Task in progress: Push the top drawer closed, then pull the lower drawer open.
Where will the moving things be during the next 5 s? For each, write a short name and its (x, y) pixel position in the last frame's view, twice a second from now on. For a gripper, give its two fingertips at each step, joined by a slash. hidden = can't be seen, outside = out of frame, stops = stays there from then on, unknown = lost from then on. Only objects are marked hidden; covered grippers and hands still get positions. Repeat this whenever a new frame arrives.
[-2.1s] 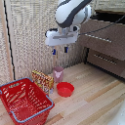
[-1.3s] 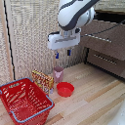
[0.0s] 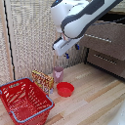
brown fabric drawer: (104, 36) (104, 36) (104, 36) (104, 36) (104, 36) (104, 36) (104, 36) (104, 35) (106, 34) (109, 32) (113, 30)
gripper: (77, 49)/(69, 56) (80, 47)/(72, 56) (82, 41)/(75, 51) (84, 38)/(78, 49) (89, 35)/(85, 46) (96, 34)/(92, 46) (103, 33)/(99, 45) (104, 34)/(101, 43) (106, 37)/(105, 39) (114, 33)/(113, 35) (120, 30)/(119, 32)

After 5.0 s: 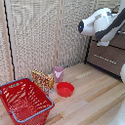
gripper: (120, 30)/(119, 32) (122, 31)/(121, 32) (122, 27)/(118, 35) (117, 25)/(112, 37) (112, 33)/(108, 44) (108, 44)/(103, 54) (106, 52)/(102, 61) (105, 57)/(101, 65) (107, 56)/(103, 64) (108, 57)/(104, 65) (106, 58)/(104, 63)

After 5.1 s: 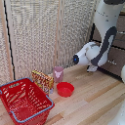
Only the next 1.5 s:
brown fabric drawer: (107, 59) (106, 60) (104, 61) (103, 63)
gripper: (107, 58)/(104, 62) (104, 59)/(103, 60) (98, 61)/(97, 63) (94, 63)/(93, 65)

